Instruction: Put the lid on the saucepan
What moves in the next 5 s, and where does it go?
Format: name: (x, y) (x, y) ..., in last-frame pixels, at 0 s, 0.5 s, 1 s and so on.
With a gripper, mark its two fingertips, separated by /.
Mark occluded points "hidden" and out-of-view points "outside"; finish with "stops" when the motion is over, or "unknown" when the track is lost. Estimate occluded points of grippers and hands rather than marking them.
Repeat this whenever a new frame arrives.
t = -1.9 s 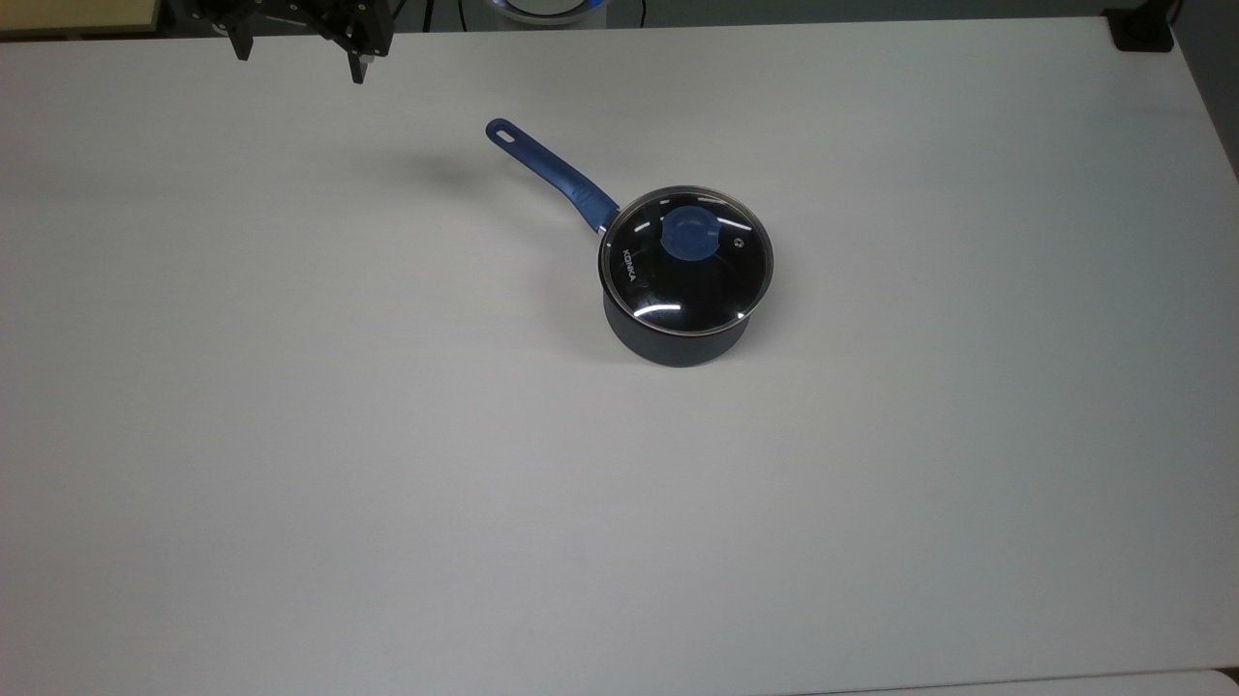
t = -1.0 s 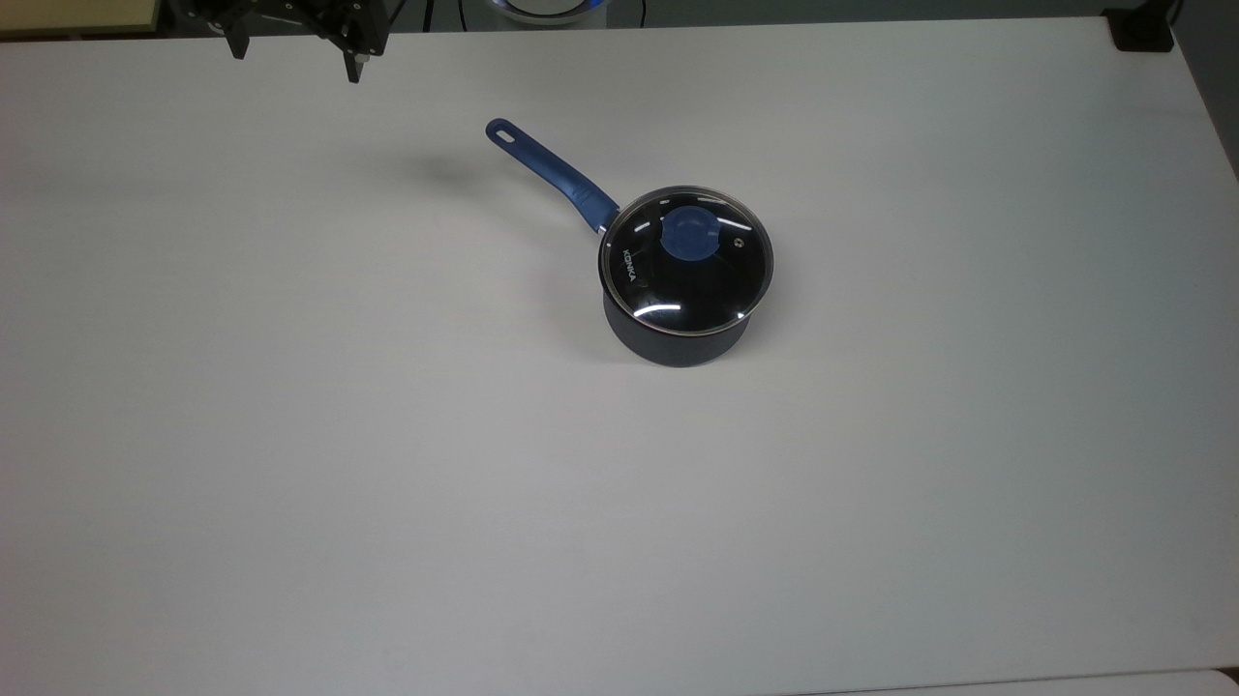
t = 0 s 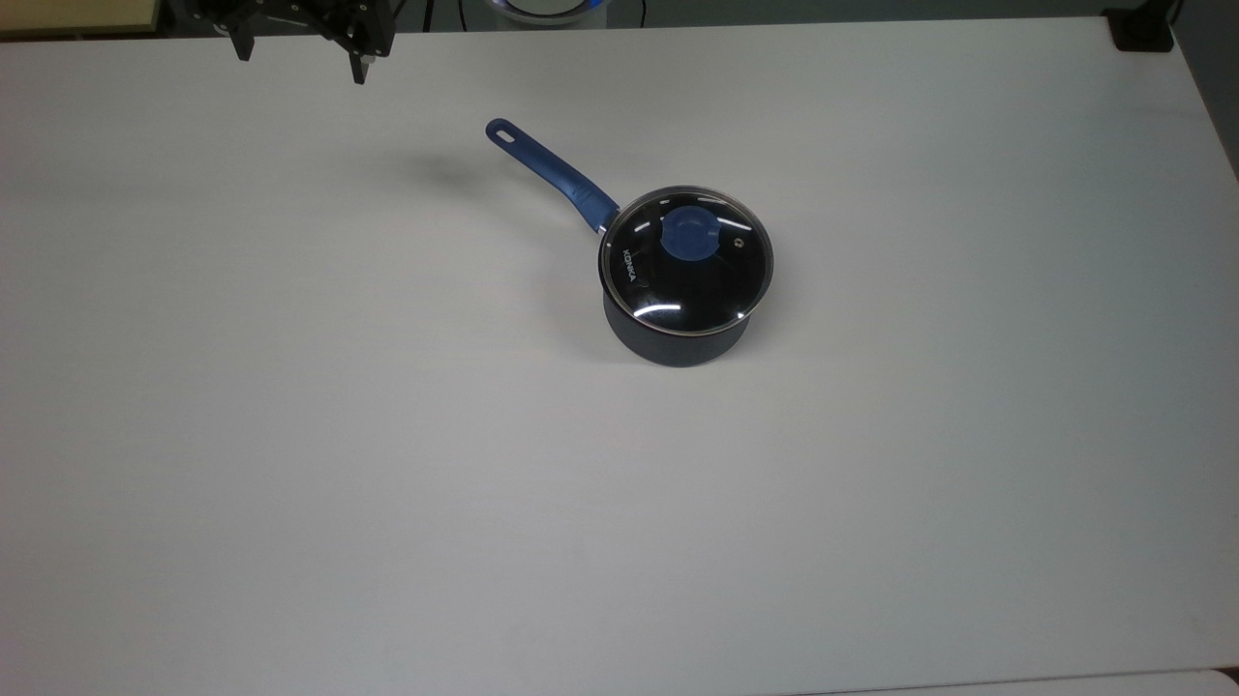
black robot gripper: (244, 58)/(360, 81) (256, 70)/(371, 93) (260, 73)/(374, 95) (261, 73)/(376, 95) (261, 73)/(376, 95) (262, 74)/(377, 96) (286, 91)/(398, 110) (311, 122)/(418, 138) (309, 162)/(414, 177) (305, 179)/(409, 196) (346, 194)/(453, 205)

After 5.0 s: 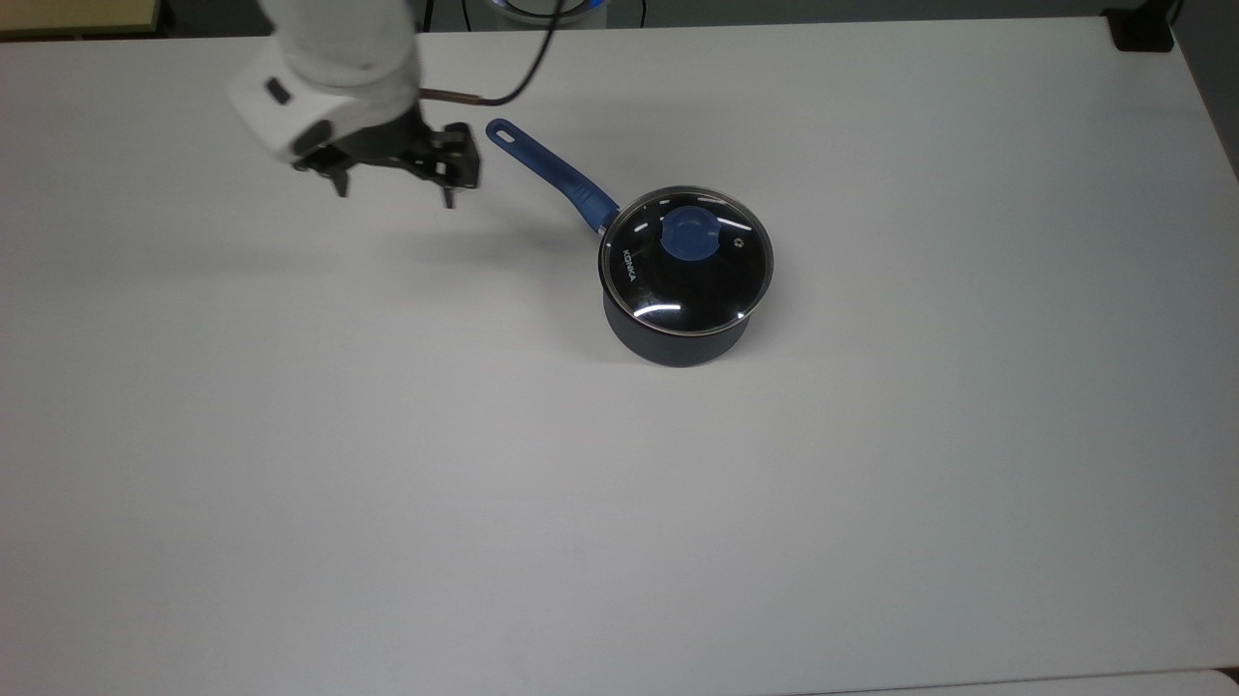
black robot gripper: (343, 193)/(449, 205) (419, 205)/(527, 208) (522, 207)/(627, 205) (610, 239)/(712, 247) (651, 255)/(750, 268) (640, 255)/(740, 261) (629, 253)/(730, 252) (648, 252)/(720, 250) (658, 249)/(715, 247) (658, 243)/(713, 241) (656, 239)/(712, 237)

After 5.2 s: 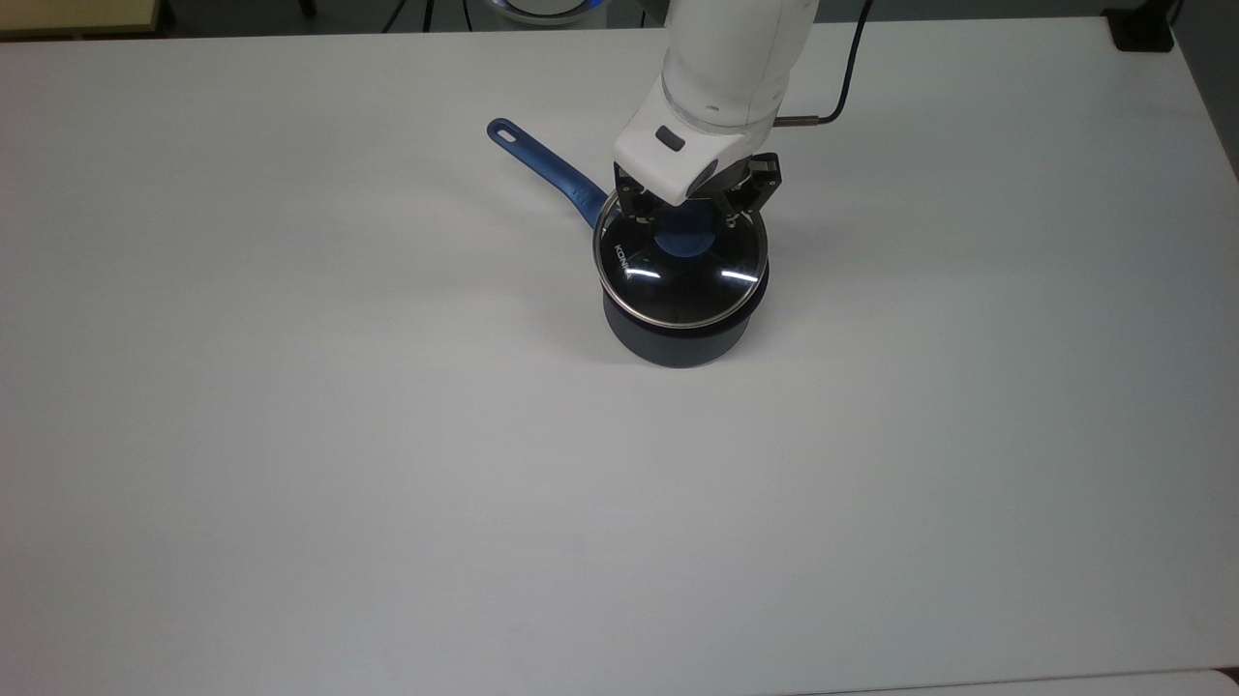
glass lid with blue knob: (679, 249) (687, 262) (693, 276) (690, 275) (687, 267) (684, 255) (677, 237) (672, 226) (668, 223) (660, 217) (651, 215)
dark saucepan with blue handle: (666, 263) (666, 263) (666, 263) (666, 263) (665, 262) (663, 256) (655, 242) (650, 232) stops
black robot gripper: (656, 238)/(712, 236) (662, 244)/(719, 242) (668, 255)/(726, 255) (667, 254)/(723, 254) (665, 248)/(721, 248) (661, 238)/(717, 236) (653, 222)/(710, 219) (648, 213)/(705, 209) (645, 209)/(701, 206) (609, 189)/(680, 191) (537, 155)/(642, 162)

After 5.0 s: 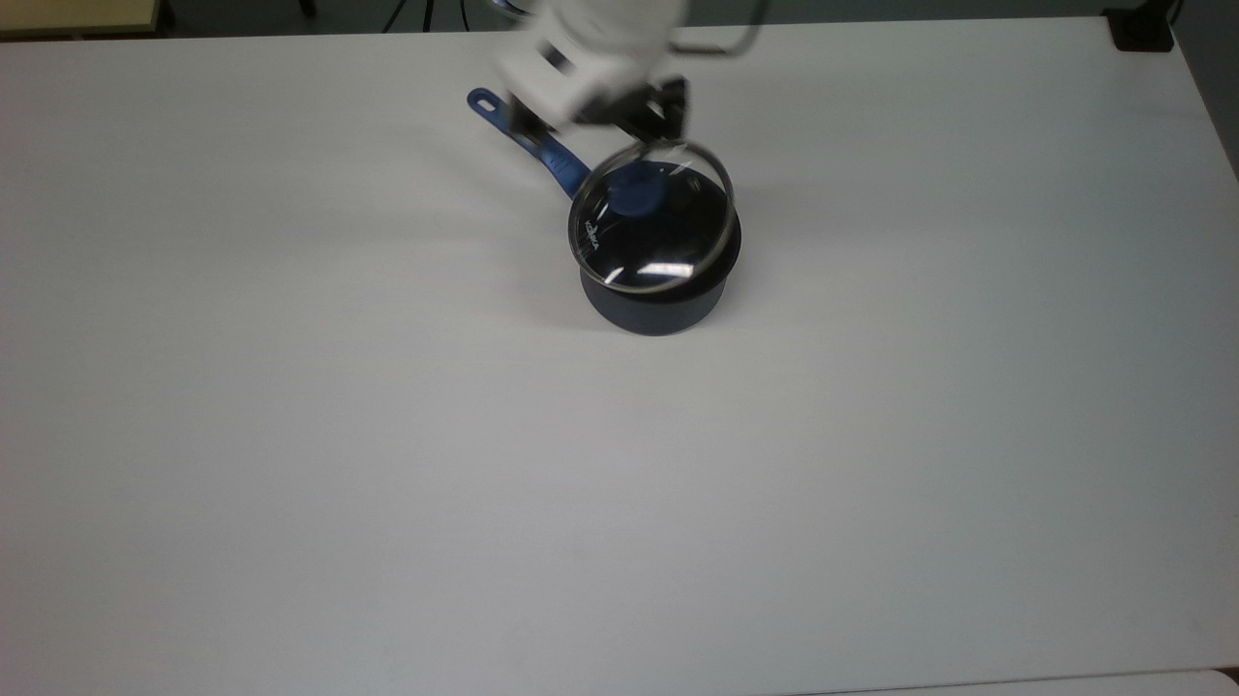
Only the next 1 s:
black robot gripper: (540, 157)/(645, 164) (479, 109)/(588, 121) (452, 99)/(562, 112)

